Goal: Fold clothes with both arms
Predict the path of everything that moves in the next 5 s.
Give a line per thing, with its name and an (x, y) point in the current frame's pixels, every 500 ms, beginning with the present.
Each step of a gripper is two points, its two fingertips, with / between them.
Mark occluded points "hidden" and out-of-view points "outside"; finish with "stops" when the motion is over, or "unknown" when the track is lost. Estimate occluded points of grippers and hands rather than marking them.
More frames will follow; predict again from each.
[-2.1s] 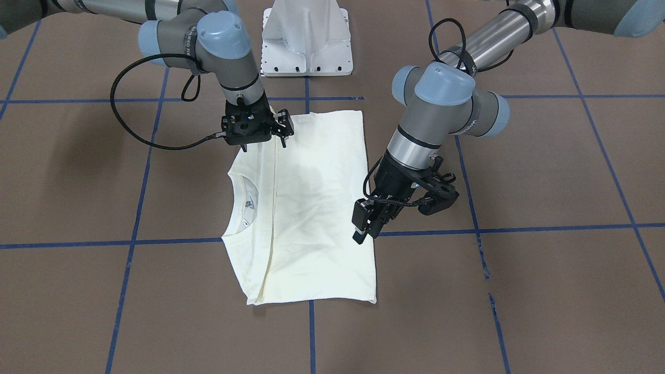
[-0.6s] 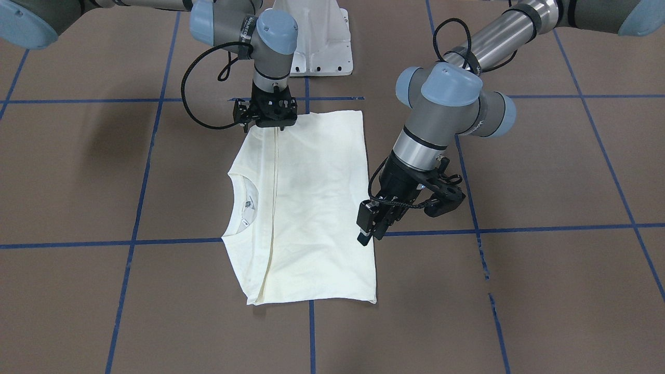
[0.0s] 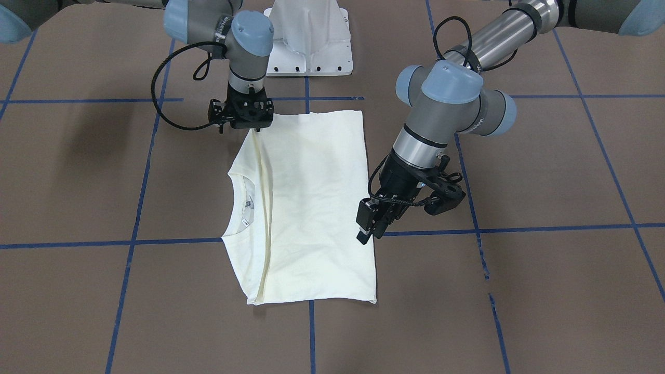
robot's left gripper: (375, 237)/(361, 242) (372, 232)/(358, 237) (371, 229)/(356, 233) (376, 225)/(361, 230) (376, 224)/(362, 228) (376, 223)/(362, 227) (375, 222)/(361, 227) (376, 223)/(361, 227) (376, 222)/(362, 226) (377, 220)/(363, 224) (371, 183)/(358, 186)
robot's right gripper: (255, 131)/(221, 133) (229, 126)/(194, 130) (250, 124)/(215, 122) (273, 127)/(244, 118) (273, 139)/(252, 129) (270, 142)/(252, 132) (265, 140)/(247, 130) (262, 140)/(246, 130) (258, 138)/(250, 134) (257, 134)/(255, 133) (258, 124)/(257, 123)

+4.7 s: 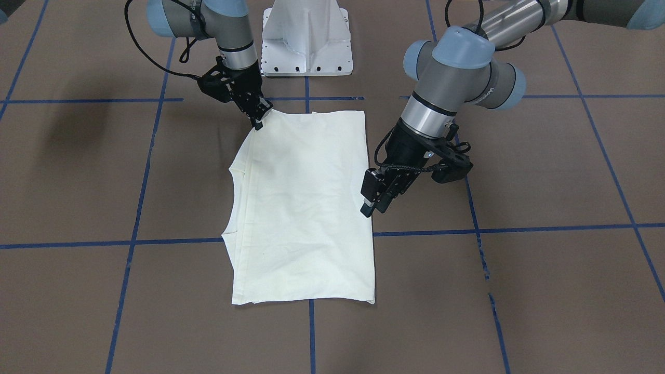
cream T-shirt: (303, 210) (302, 207) (300, 203) (299, 203) (299, 203) (299, 203) (299, 203) (301, 196) (305, 181) (309, 169) (309, 167)
robot's left gripper: (378, 212)/(364, 215) (368, 164)/(356, 167) (369, 136)/(355, 139) (365, 121)/(350, 126) (369, 117)/(354, 123) (365, 114)/(352, 119) (360, 111)/(351, 115) (355, 113)/(354, 113) (360, 90)/(360, 90) (348, 54)/(348, 54) (346, 55)/(346, 55)
robot's right gripper: (259, 130)/(257, 130) (255, 121)/(254, 120) (254, 120)/(253, 119) (254, 121)/(252, 120) (254, 120)/(253, 120) (254, 120)/(253, 119) (254, 120)/(253, 119) (254, 120)/(253, 119) (254, 116)/(253, 115) (261, 91)/(260, 91) (253, 90)/(252, 89)

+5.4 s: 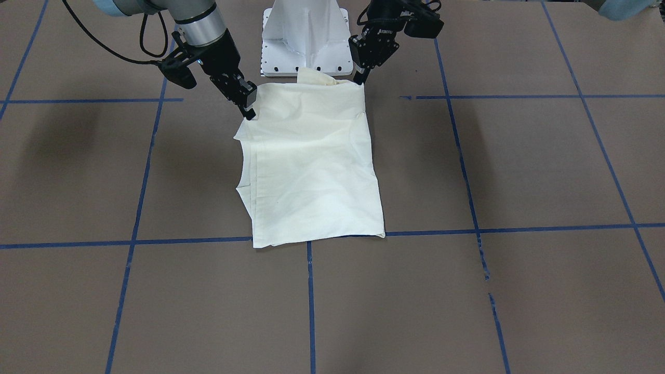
cream T-shirt: (310, 166) (309, 183) (310, 194) (311, 205) (312, 215) stops
robot's left gripper: (358, 86)/(358, 86) (368, 126)/(368, 126) (375, 168)/(374, 168) (379, 203)/(379, 203) (387, 239)/(384, 240) (391, 232)/(368, 236) (417, 203)/(399, 202) (562, 181)/(539, 176) outside outside outside
robot's right gripper: (251, 120)/(250, 119) (254, 148)/(252, 147) (258, 175)/(257, 175) (263, 200)/(261, 199) (259, 250)/(253, 246) (244, 271)/(215, 254) (175, 262)/(140, 252) (5, 257)/outside outside outside outside

